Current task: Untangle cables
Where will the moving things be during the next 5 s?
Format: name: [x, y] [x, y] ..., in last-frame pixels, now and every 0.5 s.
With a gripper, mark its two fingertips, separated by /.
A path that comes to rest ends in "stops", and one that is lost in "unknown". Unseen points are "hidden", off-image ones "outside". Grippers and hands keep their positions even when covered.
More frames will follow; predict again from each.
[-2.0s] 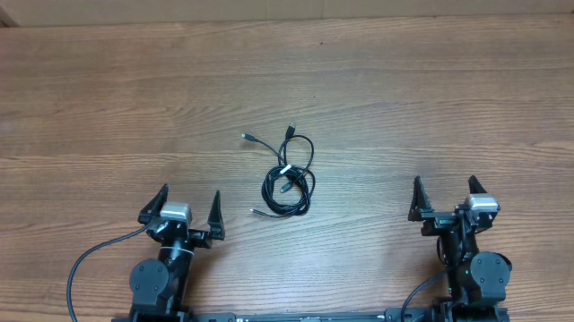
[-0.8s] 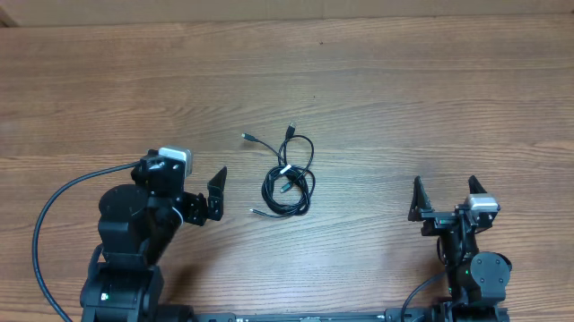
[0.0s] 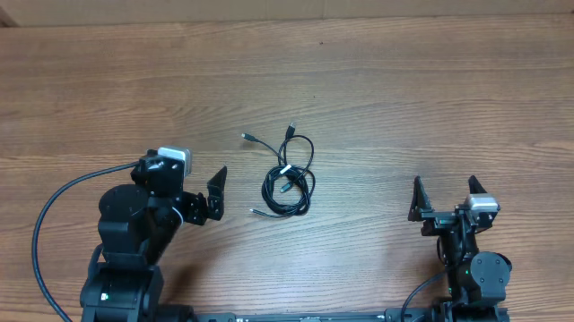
black coiled cable bundle: [287, 181] [287, 181] [287, 181] [287, 181] [287, 181] [287, 181] [286, 181] [285, 179] [286, 174] [288, 167] [300, 165]
robot's left gripper: [175, 159]/[224, 169] [191, 156]/[237, 167] [223, 162]/[265, 179] [232, 160]/[273, 177] [253, 164]/[291, 174] [253, 180]/[283, 178] [260, 192]/[272, 191] [266, 191]/[267, 191] [268, 184]/[269, 184] [269, 173]/[269, 173] [284, 157]/[284, 157]

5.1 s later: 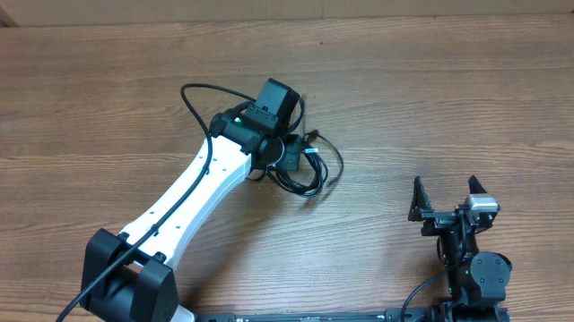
black coiled cable bundle: [303, 165] [303, 165] [301, 169] [294, 176] [285, 185] [282, 188] [282, 189] [284, 186] [289, 183] [293, 179] [295, 174]
robot's left gripper: [286, 159]/[286, 159] [286, 161]/[287, 161] [281, 168]/[281, 168] [274, 181]/[275, 181] [264, 200]/[271, 193] [266, 175]/[283, 175] [289, 172]/[312, 185] [300, 199]/[318, 198] [311, 199]/[311, 199] [316, 192]/[317, 192] [316, 183]/[316, 183]

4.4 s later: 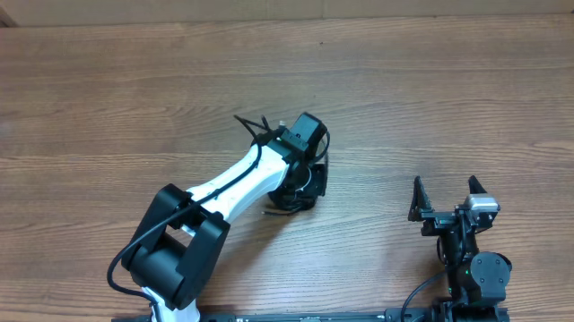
robot's left gripper: [316, 194]/[316, 194] [317, 183]/[317, 184] [313, 182]/[313, 182] [298, 196]/[298, 196] [306, 196]/[306, 196] [305, 194]/[305, 194] [303, 194]/[304, 193] [270, 181]/[313, 175] [247, 177]/[289, 178] [259, 188]/[285, 186] [271, 195]/[272, 195]

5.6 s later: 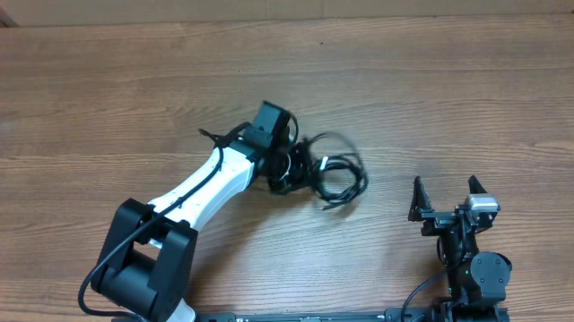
black coiled cable bundle: [338, 173] [342, 173] [339, 178] [339, 179] [339, 179] [339, 179] [339, 179] [339, 179] [339, 179] [339, 179] [325, 183]
robot's left gripper: [317, 180]/[317, 180] [323, 183]/[324, 182] [310, 196]/[333, 166] [304, 190]/[324, 166] [296, 179]/[318, 163] [305, 166]/[331, 174] [305, 169]/[324, 178] [304, 156]/[327, 167] [286, 151]/[312, 150] [295, 149]/[320, 149] [296, 161]/[296, 161]

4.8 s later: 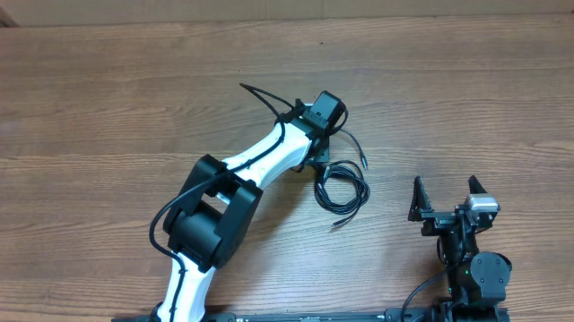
black coiled cable bundle: [339, 179] [304, 190] [300, 191] [301, 190] [308, 192] [307, 193] [305, 193] [302, 194] [299, 195] [295, 197] [291, 199]
robot's left gripper: [300, 153]/[310, 153] [265, 173]/[265, 173] [255, 176]/[255, 176] [262, 173]/[262, 173] [272, 172]/[272, 172] [272, 171]/[273, 171] [274, 169]/[274, 169] [276, 165]/[276, 165] [278, 163]/[278, 163] [274, 166]/[279, 167] [271, 150]/[284, 152]
robot's right gripper: [420, 179]/[469, 178] [420, 179]/[469, 178] [402, 185]/[446, 176] [373, 220]/[381, 203] [370, 197]/[376, 207] [320, 204]/[338, 219] [322, 198]/[343, 213] [329, 198]/[347, 212] [314, 203]/[327, 215] [318, 197]/[327, 204] [309, 203]/[315, 207]

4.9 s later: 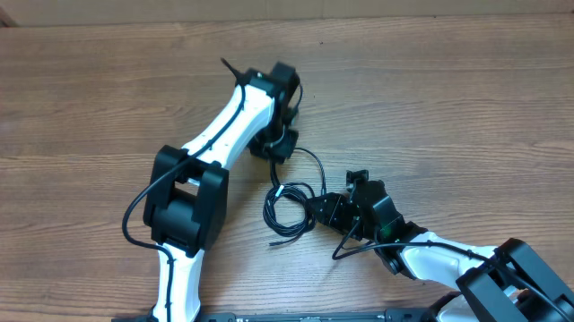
black coiled cable bundle: [291, 199] [291, 199] [291, 199] [290, 200] [290, 200] [292, 202] [295, 201] [275, 187] [265, 179] [270, 181] [274, 182]
robot's left gripper: [271, 161]/[282, 163] [258, 155]/[275, 154] [221, 155]/[242, 153] [236, 210]/[259, 206] [264, 216]/[273, 216] [270, 215]/[271, 215] [273, 212]/[274, 212] [258, 202]/[259, 202] [242, 195]/[243, 195] [254, 199]/[255, 199] [256, 199]/[257, 199]
robot's right gripper: [308, 203]/[316, 207] [308, 204]/[318, 210] [306, 204]/[321, 213] [303, 201]/[319, 210] [303, 202]/[317, 212] [303, 216]/[311, 221] [311, 228]/[311, 228] [319, 233]/[319, 233] [308, 225]/[316, 228] [309, 193]/[322, 191] [305, 207]/[315, 204]

